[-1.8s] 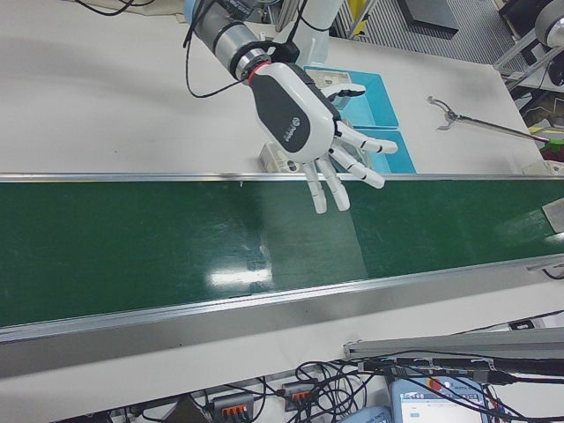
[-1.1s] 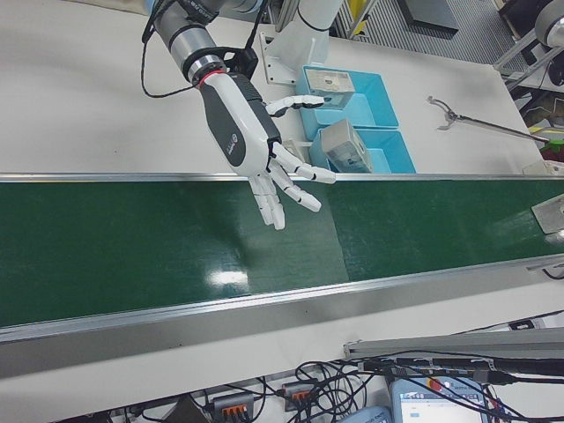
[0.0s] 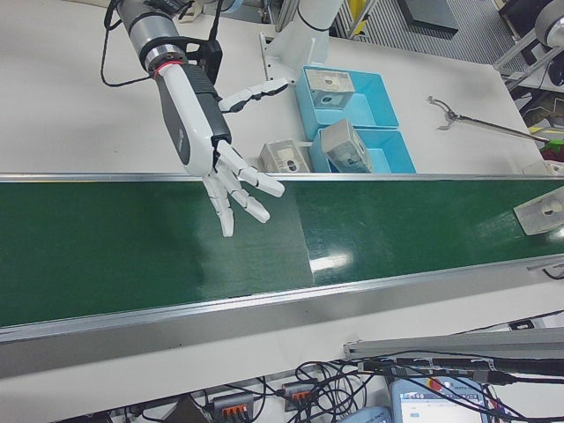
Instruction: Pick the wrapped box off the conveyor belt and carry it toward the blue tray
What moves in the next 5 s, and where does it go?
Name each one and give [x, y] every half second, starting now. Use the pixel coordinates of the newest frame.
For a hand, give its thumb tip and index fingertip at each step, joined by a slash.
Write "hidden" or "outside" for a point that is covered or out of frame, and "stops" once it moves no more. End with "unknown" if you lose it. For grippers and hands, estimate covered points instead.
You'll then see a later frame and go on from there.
wrapped white box: [544, 211] [540, 211] [536, 210] [529, 210] [522, 210] [515, 210] [505, 210] [495, 211] [484, 211] [473, 212] [462, 212]
white five-fingered robot hand: [287, 83]/[283, 191] [291, 89]/[289, 188] [295, 95]/[296, 187] [304, 104]/[305, 195] [311, 111]/[313, 203] [311, 114]/[312, 208] [312, 119]/[312, 213] [314, 124]/[315, 217] [322, 128]/[324, 218] [327, 130]/[330, 219] [325, 131]/[329, 223]

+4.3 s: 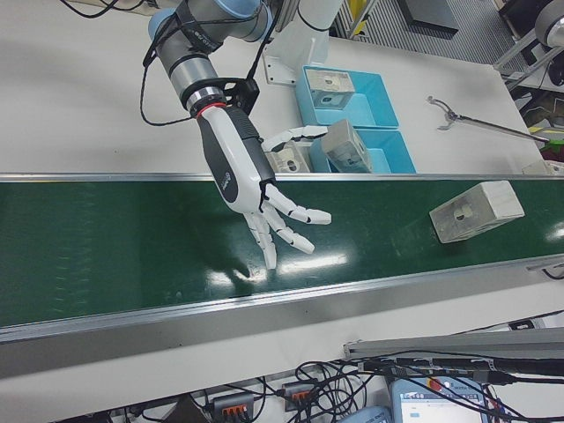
wrapped white box: [477, 211] [466, 212] [454, 213] [442, 213] [431, 213] [418, 214] [405, 214] [391, 215] [378, 216] [363, 215] [349, 214]
white five-fingered robot hand: [327, 130]/[330, 219] [326, 130]/[329, 221] [325, 133]/[327, 226] [325, 137]/[326, 231] [327, 139]/[326, 239] [329, 138]/[330, 247] [330, 135]/[334, 253] [331, 132]/[339, 259] [331, 133]/[343, 257] [333, 140]/[351, 254] [334, 151]/[354, 248]

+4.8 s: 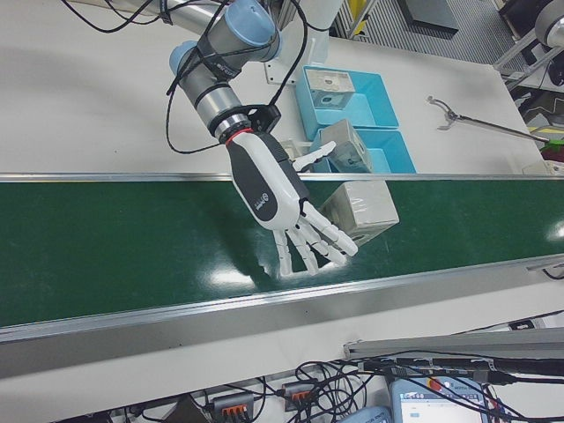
wrapped white box: [356, 215] [343, 214] [330, 212] [342, 193] [380, 133] [415, 76] [409, 83] [405, 95] [405, 116] [405, 136] [404, 152]
white five-fingered robot hand: [335, 144]/[356, 252] [333, 159]/[352, 245] [331, 175]/[347, 237] [345, 158]/[358, 221] [373, 102]/[398, 159] [397, 51]/[437, 97] [395, 63]/[433, 98] [395, 72]/[432, 99] [399, 76]/[437, 103] [404, 81]/[443, 107] [400, 89]/[438, 117]

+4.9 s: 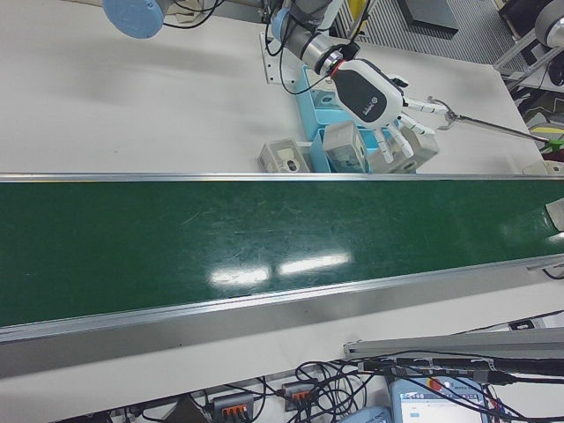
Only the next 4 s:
wrapped white box: [405, 151] [403, 157] [401, 162] [399, 168] stops
wrapped white box: [557, 214] [554, 213] [551, 212] [547, 212] [544, 210] [540, 209] [535, 209] [530, 208] [526, 208]
metal grabber tool with green handle: [495, 126] [495, 126] [495, 126] [495, 126] [495, 126] [495, 126] [494, 139] [493, 153] [492, 162]
white five-fingered robot hand: [407, 84]/[447, 110] [383, 100]/[416, 134] [359, 117]/[385, 158] [335, 133]/[353, 183] [333, 93]/[357, 176] [331, 52]/[362, 169] [327, 80]/[347, 190] [323, 112]/[331, 212] [320, 134]/[320, 227]

